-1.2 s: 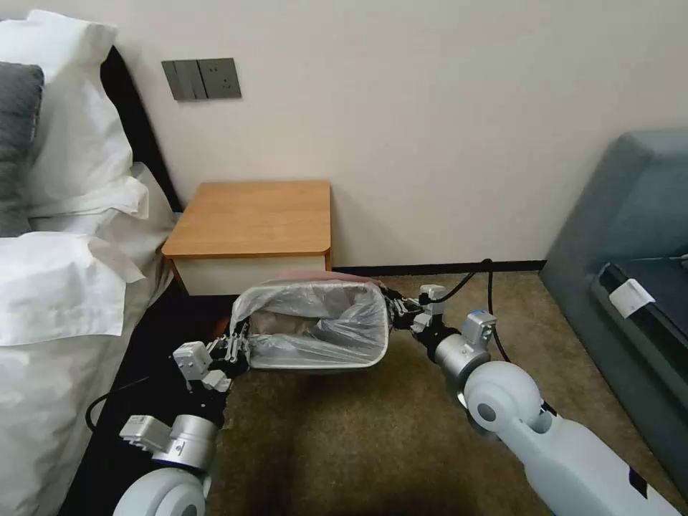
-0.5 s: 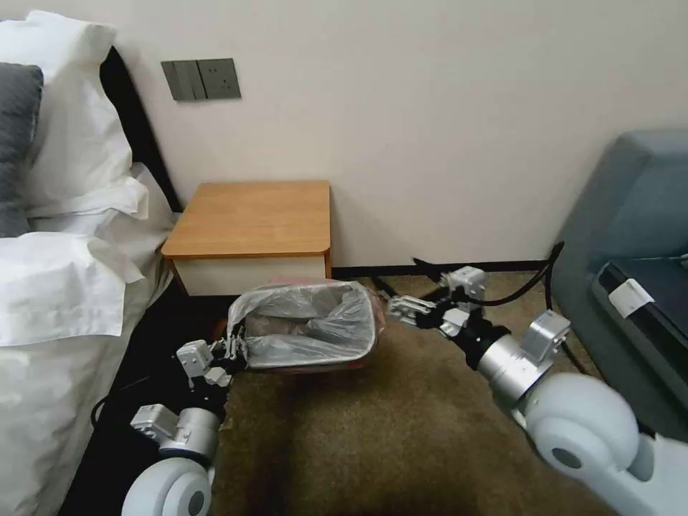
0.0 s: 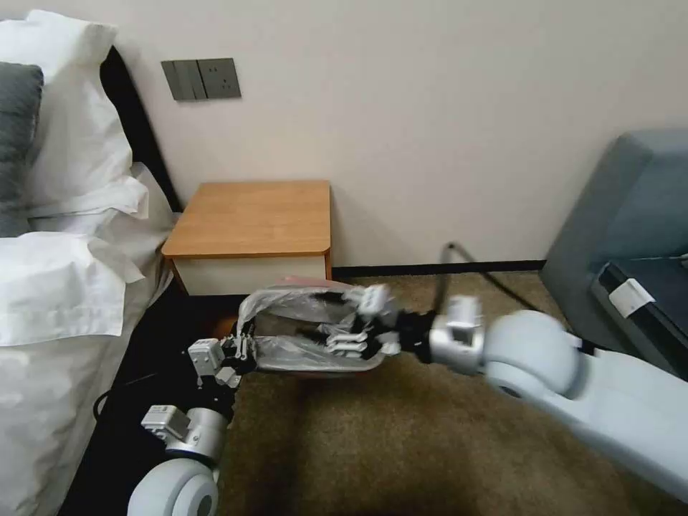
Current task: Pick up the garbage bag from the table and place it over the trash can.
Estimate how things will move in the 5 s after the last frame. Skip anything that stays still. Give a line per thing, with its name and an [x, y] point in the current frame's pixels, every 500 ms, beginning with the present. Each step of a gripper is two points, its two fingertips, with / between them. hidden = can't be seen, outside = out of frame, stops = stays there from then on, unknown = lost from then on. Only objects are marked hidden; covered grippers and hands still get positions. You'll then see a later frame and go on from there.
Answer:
pale green trash can: [314, 333] [319, 334] [328, 333] [328, 333] [315, 338] [310, 358] [325, 389] [331, 403] stops
translucent garbage bag: [313, 326] [319, 326] [328, 326] [328, 326] [315, 331] [310, 352] [326, 381] [331, 395] stops
robot's left gripper: [249, 310]/[253, 310] [255, 306]/[259, 306] [262, 302]/[266, 302] [263, 303]/[267, 303] [252, 312]/[256, 312] [245, 337]/[249, 336] [268, 371]/[272, 370] [273, 385]/[282, 383] [255, 382]/[289, 375] [237, 343]/[285, 343] [154, 345]/[212, 344]
robot's right gripper: [309, 303]/[297, 335] [296, 329]/[296, 329] [300, 322]/[300, 322] [307, 318]/[307, 318] [301, 317]/[301, 317] [369, 294]/[369, 294] [471, 300]/[439, 304] [485, 301]/[427, 307] [489, 298]/[429, 303] [497, 310]/[440, 317] [517, 337]/[458, 339]

